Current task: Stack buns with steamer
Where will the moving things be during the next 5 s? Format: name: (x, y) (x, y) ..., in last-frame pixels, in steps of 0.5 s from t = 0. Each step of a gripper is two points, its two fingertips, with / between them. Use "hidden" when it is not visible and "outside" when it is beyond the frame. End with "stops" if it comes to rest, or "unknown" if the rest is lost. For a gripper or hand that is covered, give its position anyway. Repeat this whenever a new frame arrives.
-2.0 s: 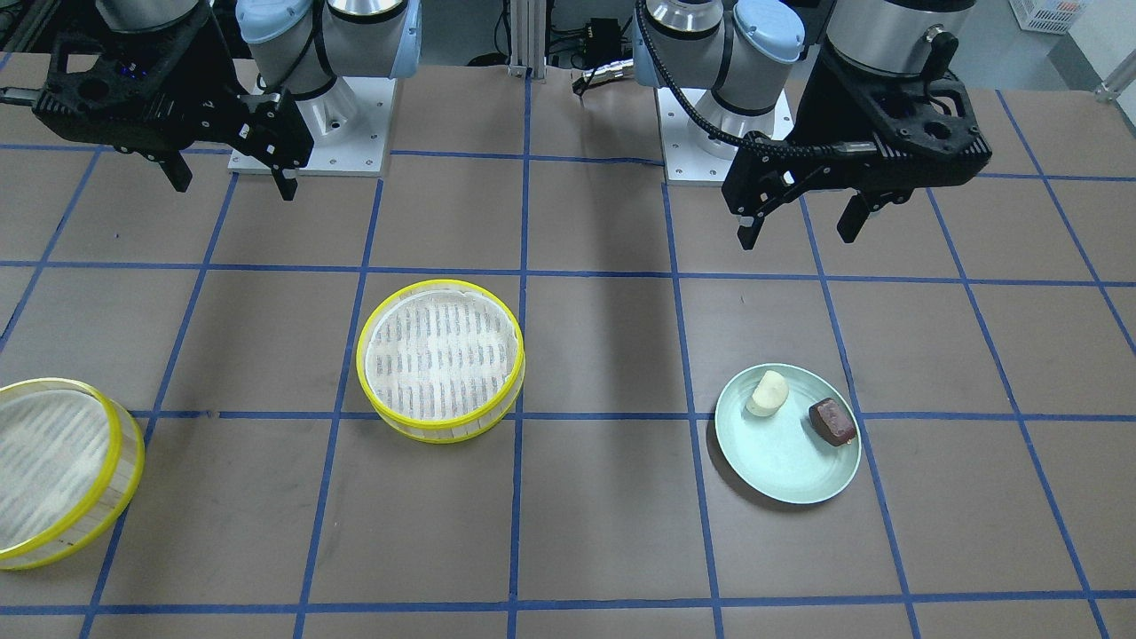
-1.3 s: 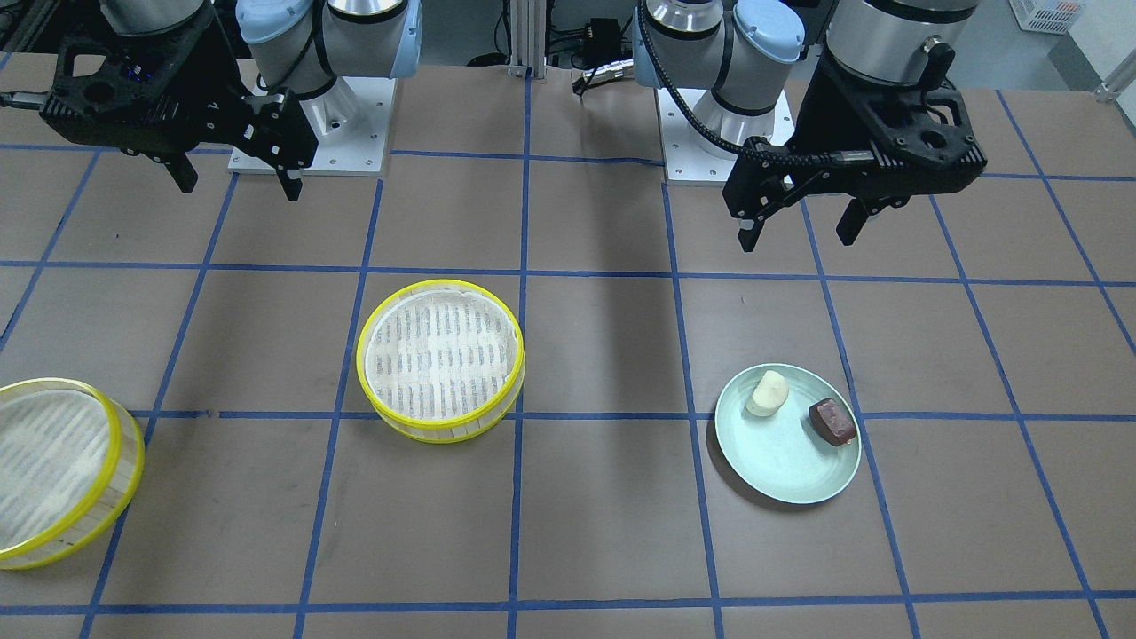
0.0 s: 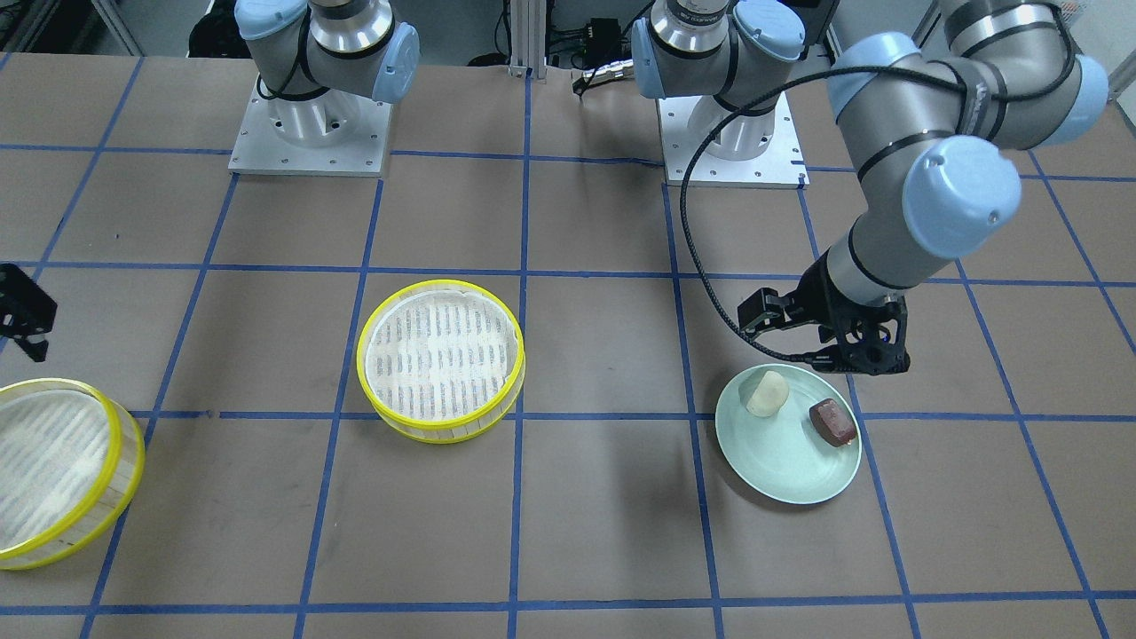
yellow-rimmed steamer tray: (48, 472) (48, 472) (48, 472) (54, 452) (67, 411) (79, 369) (191, 349) (345, 337) (421, 331) (375, 335) (302, 339)
white bun: (767, 394) (767, 394) (767, 394) (767, 394) (767, 394) (767, 394) (723, 375) (661, 347) (624, 331) (610, 328) (598, 327)
robot's left gripper: (812, 350)/(746, 349) (793, 385)/(734, 385) (796, 402)/(738, 403) (803, 403)/(749, 403) (796, 402)/(750, 402) (777, 403)/(767, 403) (775, 395)/(768, 395) (678, 350)/(671, 351) (613, 330)/(607, 331) (609, 330)/(603, 330) (594, 329)/(588, 330)
robot's right gripper: (2, 378)/outside outside outside outside outside outside (193, 316)/(186, 316) (335, 331)/(327, 331) (355, 332)/(349, 332) (345, 335)/(339, 336) (208, 352)/(200, 353)

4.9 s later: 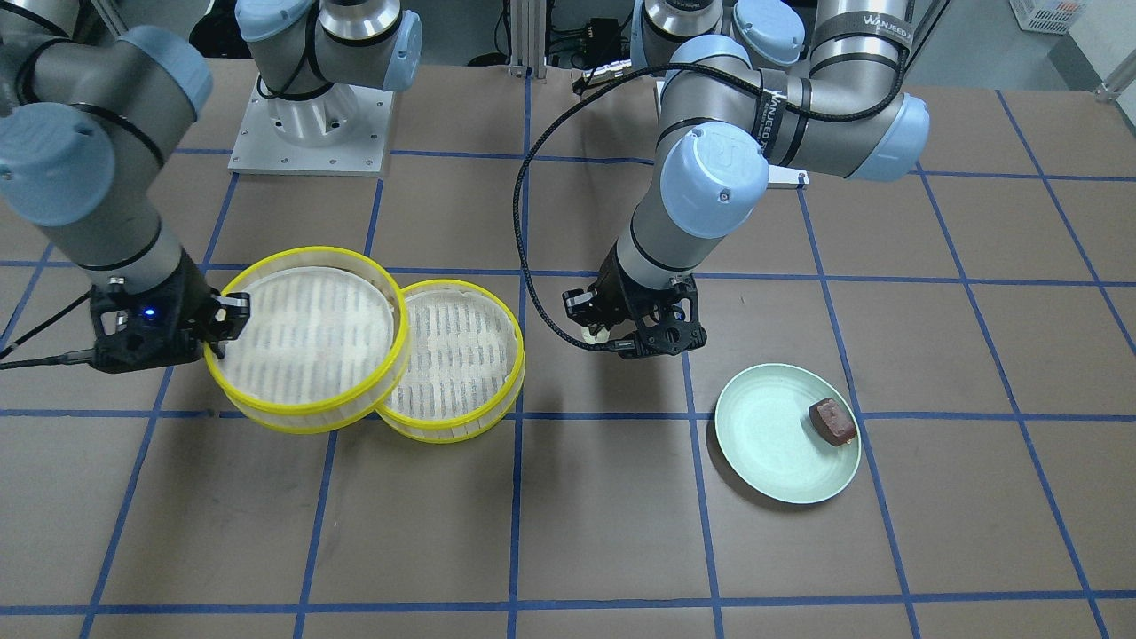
yellow-rimmed steamer tray: (307, 339) (285, 337) (270, 335) (271, 335) (273, 335) (315, 333) (376, 332) (399, 332) (415, 333) (431, 334) (435, 334)
robot's left gripper: (601, 329)/(595, 330) (542, 343)/(536, 344) (469, 354)/(462, 356) (468, 346)/(429, 359) (476, 342)/(424, 358) (555, 366)/(494, 378) (717, 374)/(649, 380) (856, 401)/(790, 405) (877, 421)/(817, 427) (862, 429)/(805, 435) (863, 427)/(810, 433)
robot's right gripper: (235, 350)/(228, 352) (186, 351)/(178, 352) (186, 350)/(178, 351) (187, 349)/(179, 351) (190, 347)/(183, 348) (228, 341)/(220, 342) (336, 335)/(329, 335) (364, 347)/(357, 348) (363, 347)/(357, 348) (354, 348)/(347, 349) (354, 349)/(347, 350)

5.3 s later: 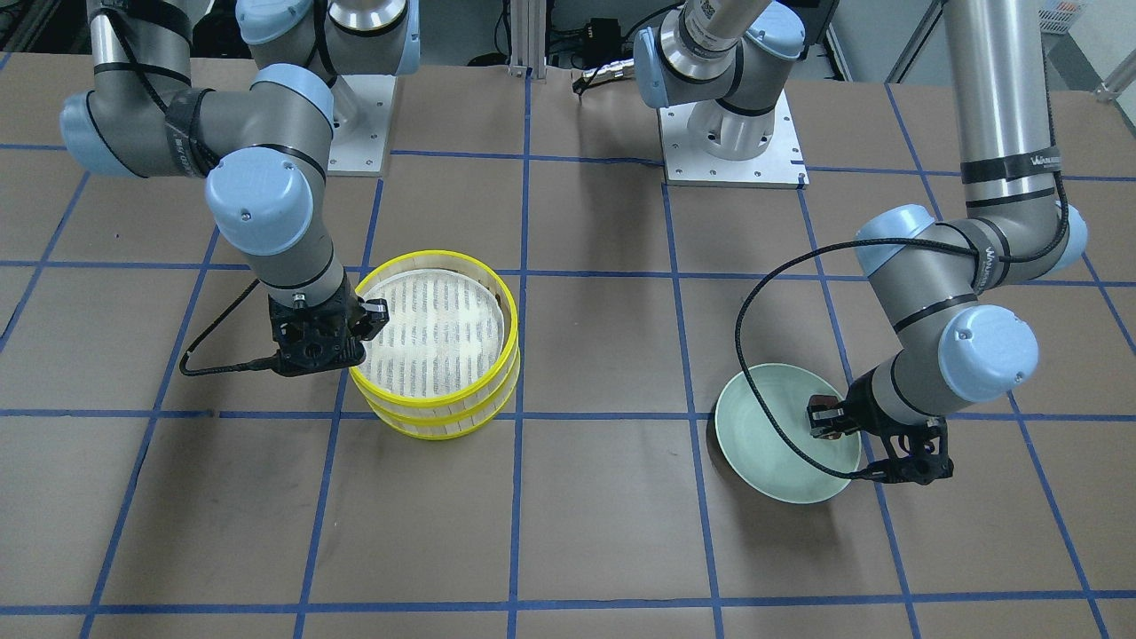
brown bun: (831, 421) (829, 418) hidden hidden hidden (530, 305) (491, 311) (471, 319) (466, 329) (461, 337) (461, 337)
robot's left gripper: (852, 428)/(818, 431) (834, 425)/(825, 426) (838, 415)/(829, 416) (796, 365)/(788, 366) (652, 318)/(643, 319) (521, 309)/(513, 310) (481, 321)/(473, 322) (471, 322)/(451, 326) (495, 312)/(429, 321) (590, 315)/(512, 324) (700, 299)/(617, 305)
robot's right gripper: (355, 349)/(348, 350) (363, 348)/(332, 354) (350, 280)/(265, 293) (319, 182)/(220, 191) (315, 179)/(216, 178) (313, 183)/(213, 181) stops

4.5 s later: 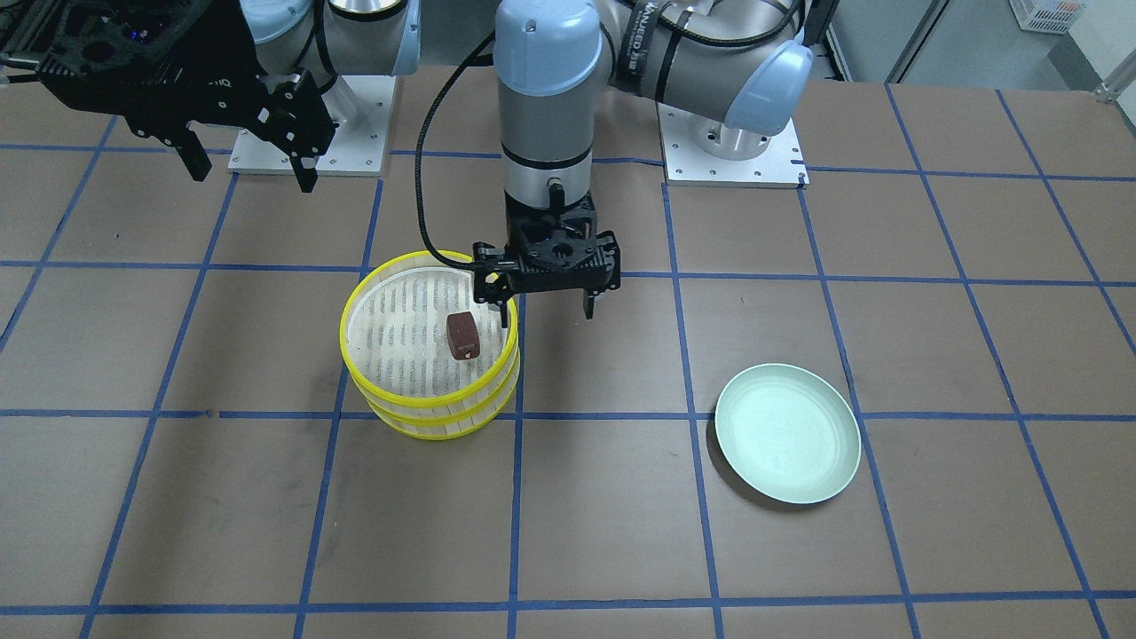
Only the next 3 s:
robot's left gripper: (583, 316)/(505, 325) (694, 300)/(612, 307) (760, 257)/(673, 261) (802, 226)/(714, 224) (817, 204)/(730, 202) (828, 200)/(739, 201) (852, 205)/(758, 209)

